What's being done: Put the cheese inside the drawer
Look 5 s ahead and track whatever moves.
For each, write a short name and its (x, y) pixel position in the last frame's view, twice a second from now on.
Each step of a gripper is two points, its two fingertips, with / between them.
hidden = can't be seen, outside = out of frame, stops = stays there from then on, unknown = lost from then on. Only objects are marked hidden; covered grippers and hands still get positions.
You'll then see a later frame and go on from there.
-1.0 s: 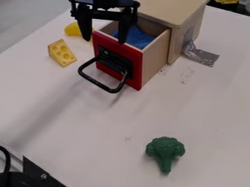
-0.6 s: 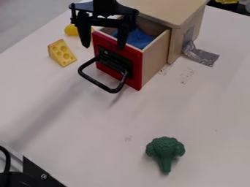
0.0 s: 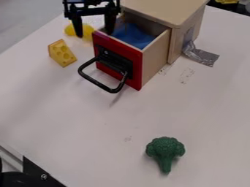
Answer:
black robot gripper: (80, 37)/(109, 34) (69, 33)/(97, 27) (63, 40)/(88, 32) (61, 42)/(83, 36) (56, 43)/(77, 37) (53, 49)/(75, 43) (52, 51)/(74, 44) (50, 50)/(71, 44) (47, 53)/(69, 47) (46, 55)/(68, 49) (47, 57)/(67, 50)

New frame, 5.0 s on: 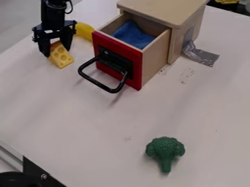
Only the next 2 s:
yellow cheese wedge: (59, 55) (69, 36) (93, 32) (116, 28) (139, 24)
black robot gripper: (47, 57)/(67, 50) (56, 37)/(79, 32) (79, 33)/(103, 29) (102, 28)/(127, 26) (125, 24)/(151, 24)

